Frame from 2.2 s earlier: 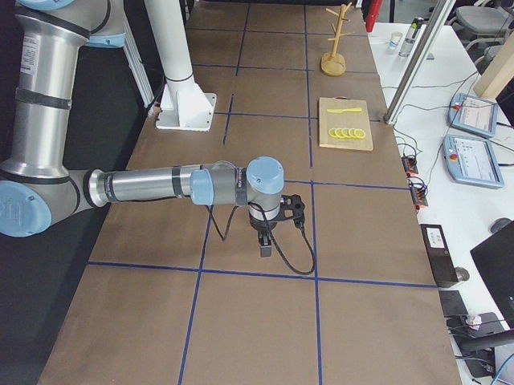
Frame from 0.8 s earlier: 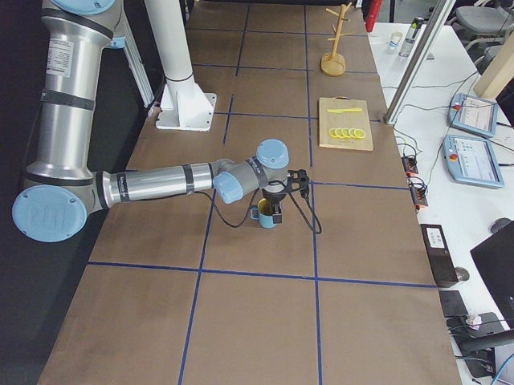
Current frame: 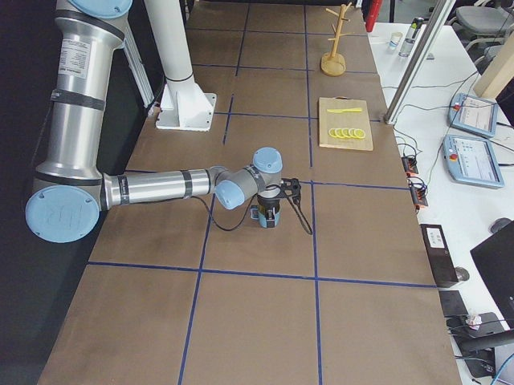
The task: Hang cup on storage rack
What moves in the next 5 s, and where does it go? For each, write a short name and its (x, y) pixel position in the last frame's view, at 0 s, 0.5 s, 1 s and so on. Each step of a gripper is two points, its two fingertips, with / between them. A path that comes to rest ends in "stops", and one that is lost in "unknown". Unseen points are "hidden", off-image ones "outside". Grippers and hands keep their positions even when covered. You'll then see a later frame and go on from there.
blue cup with yellow interior: (266, 213) (271, 200) (276, 187) (282, 173) (278, 153) (275, 132) (271, 111) stops
robot's left gripper: outside outside outside outside outside outside outside outside outside outside (292, 11)/(284, 15)
robot's right gripper: (268, 208)/(270, 226) (268, 215)/(269, 222) (269, 215)/(269, 216) (279, 182)/(278, 183) (281, 133)/(281, 134) (268, 108)/(267, 108) (264, 107)/(263, 107) (264, 108)/(263, 108) (271, 100)/(262, 105) (285, 95)/(275, 107) (292, 125)/(288, 140)

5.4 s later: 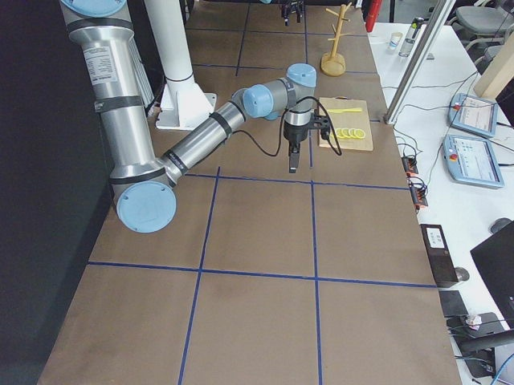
robot's left gripper: (296, 28)/(285, 32) (296, 50)/(283, 54) (280, 71)/(266, 73) (266, 87)/(251, 90) (261, 91)/(246, 94) (263, 97)/(248, 100) (265, 100)/(250, 103) (265, 100)/(250, 104) (269, 99)/(254, 104) stops
robot's right gripper: (291, 160)/(292, 178) (288, 177)/(290, 197) (284, 195)/(288, 218) (275, 210)/(280, 235) (274, 238)/(275, 265) stops

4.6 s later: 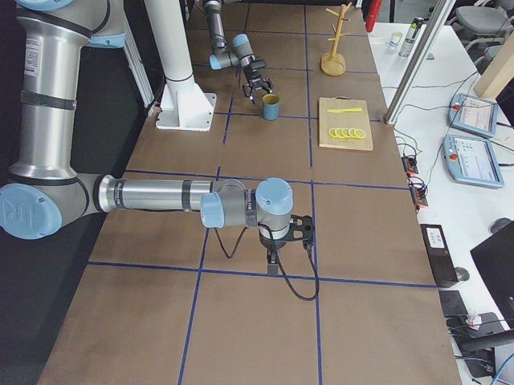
blue cup with yellow interior: (271, 107) (270, 107) (270, 105) (277, 98) (291, 86) (305, 73) (321, 58) (338, 40) (356, 22) stops
robot's left gripper: (268, 101)/(253, 106) (267, 102)/(257, 106) (265, 103)/(261, 105) (262, 97)/(259, 98) (271, 89)/(269, 88) (293, 73)/(293, 70) (314, 56)/(315, 52) (333, 38)/(336, 35) (346, 22)/(348, 18) stops

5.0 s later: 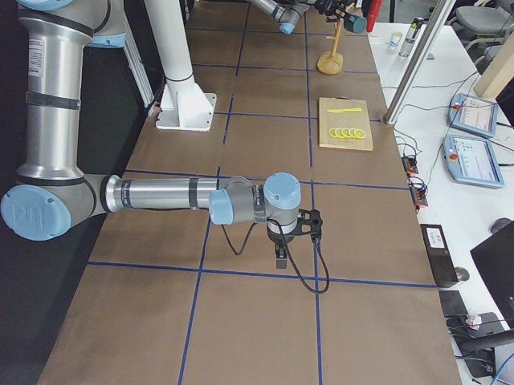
blue cup with yellow interior: (354, 22) (352, 22) (350, 21) (348, 21) (346, 22) (345, 23) stops
robot's left gripper: (344, 23)/(346, 20) (342, 22)/(345, 18) (339, 21)/(341, 17) (337, 22)/(339, 18) (336, 22)/(338, 19) (333, 22)/(336, 18) (331, 25)/(335, 18) (326, 29)/(336, 14) (323, 27)/(334, 11) (311, 19)/(321, 2) (300, 24)/(308, 12)

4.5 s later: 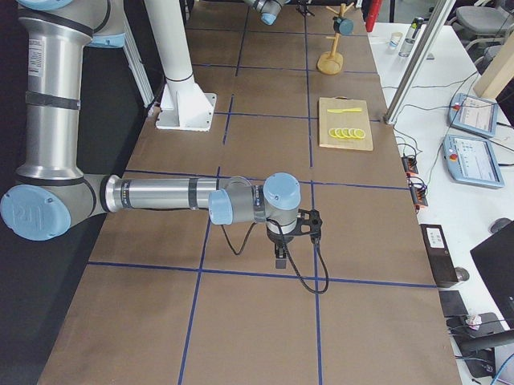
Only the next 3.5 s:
robot's left gripper: (312, 19)/(322, 2) (300, 24)/(309, 11) (302, 19)/(305, 14) (307, 13)/(304, 14) (309, 6)/(304, 12) outside/(296, 6) outside/(278, 5) outside/(277, 4)

